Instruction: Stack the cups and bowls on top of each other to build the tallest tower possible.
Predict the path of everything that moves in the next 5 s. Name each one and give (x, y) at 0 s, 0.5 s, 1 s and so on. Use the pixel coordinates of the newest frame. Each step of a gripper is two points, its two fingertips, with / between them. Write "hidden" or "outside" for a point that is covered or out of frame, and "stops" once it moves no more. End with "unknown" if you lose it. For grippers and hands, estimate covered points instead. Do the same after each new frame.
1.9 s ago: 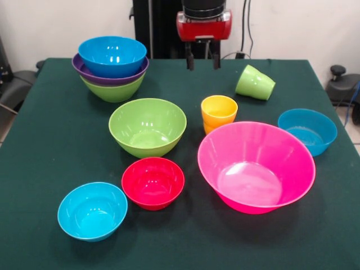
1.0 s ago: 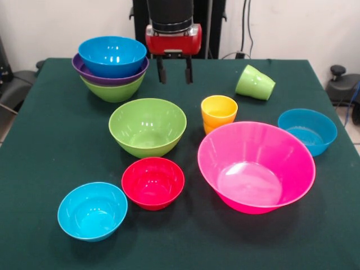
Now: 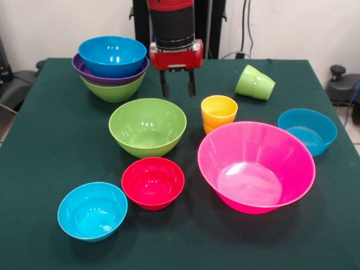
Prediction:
green bowl: (147, 128) (147, 128) (147, 128) (147, 128) (147, 128) (149, 127) (150, 127) (144, 125) (133, 86) (123, 49) (117, 23)
gripper: (191, 95)/(172, 96) (189, 104)/(170, 105) (189, 113)/(170, 115) (195, 123)/(176, 124) (198, 126)/(179, 128) (195, 128)/(184, 129) (190, 129)/(185, 130) (183, 121)/(181, 121) (169, 79)/(169, 79) (160, 43)/(160, 43) (152, 11)/(152, 11)

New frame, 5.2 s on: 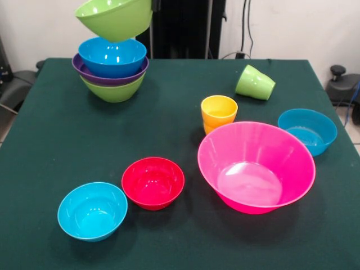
green bowl: (115, 14) (120, 14) (118, 19) (115, 26) (115, 44) (114, 47) (114, 47) (118, 49) (129, 49) (134, 49) (111, 49)
blue bowl: (112, 57) (112, 57) (112, 57) (112, 57) (112, 57) (112, 57) (112, 57) (116, 57) (125, 55) (130, 54) (111, 55)
purple bowl: (111, 70) (111, 70) (111, 70) (111, 70) (111, 70) (111, 70) (111, 70) (111, 70) (118, 64) (122, 61) (110, 66)
green bowl: (112, 82) (112, 82) (112, 82) (112, 82) (112, 82) (112, 82) (112, 82) (112, 82) (117, 78) (121, 74) (112, 78)
gripper: (153, 7)/(153, 7) (157, 8)/(157, 8) (152, 15)/(152, 15) (148, 22)/(148, 22) (152, 25)/(142, 24) (156, 28)/(138, 26) (158, 30)/(141, 28) (169, 38)/(152, 37) (183, 44)/(166, 44) (192, 45)/(175, 44) (168, 34)/(150, 32)

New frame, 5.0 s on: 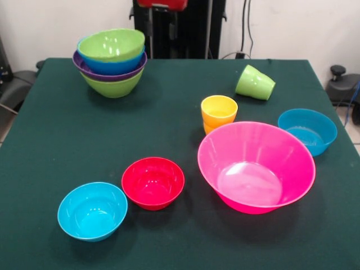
gripper: (169, 35)/(151, 32) (138, 2)/outside outside outside (241, 17)/(219, 18) (260, 33)/(238, 34) (263, 53)/(242, 54) (263, 63)/(242, 64) (279, 101)/(256, 101) (311, 146)/(286, 145) (319, 169)/(293, 168)

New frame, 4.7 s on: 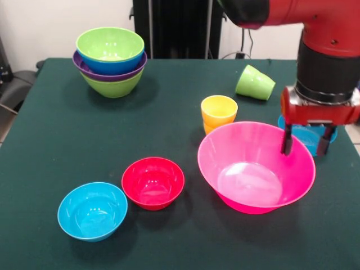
large pink bowl: (256, 167) (256, 167) (256, 167) (256, 167) (256, 167) (256, 167) (256, 167) (257, 167) (262, 168) (271, 166) (269, 161)
gripper: (320, 156)/(294, 155) (311, 173)/(286, 172) (283, 182)/(260, 179) (282, 178)/(259, 176) (302, 165)/(278, 162) (318, 167)/(293, 164) (320, 174)/(295, 171) (325, 175)/(301, 171) (325, 170)/(302, 165) (319, 178)/(297, 173) (318, 181)/(296, 176)

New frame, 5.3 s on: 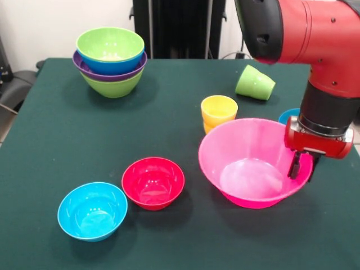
large pink bowl: (255, 163) (250, 161) (234, 122) (216, 85) (207, 68) (206, 63) (195, 53) (184, 42) (177, 32) (174, 22) (167, 16)
gripper: (302, 181)/(298, 179) (297, 177)/(296, 177) (282, 127)/(282, 127) (259, 86)/(259, 86) (255, 67)/(255, 67) (253, 66)/(253, 66) (238, 53)/(238, 53) (222, 40)/(222, 40) (216, 26)/(216, 26) (211, 14)/(211, 14) (201, 8)/(201, 8)

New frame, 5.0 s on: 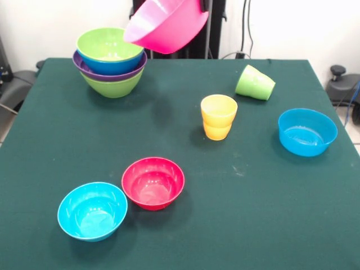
large pink bowl: (167, 16) (155, 13) (135, 15) (120, 16) (112, 20) (109, 19) (102, 12) (97, 9) (109, 30) (110, 34) (110, 34)
gripper: (201, 8)/(201, 8) (188, 6)/(188, 6) (164, 8)/(164, 8) (146, 8)/(146, 8) (142, 14)/(142, 14) (137, 10)/(137, 10) (129, 3)/(129, 3) outside outside outside outside

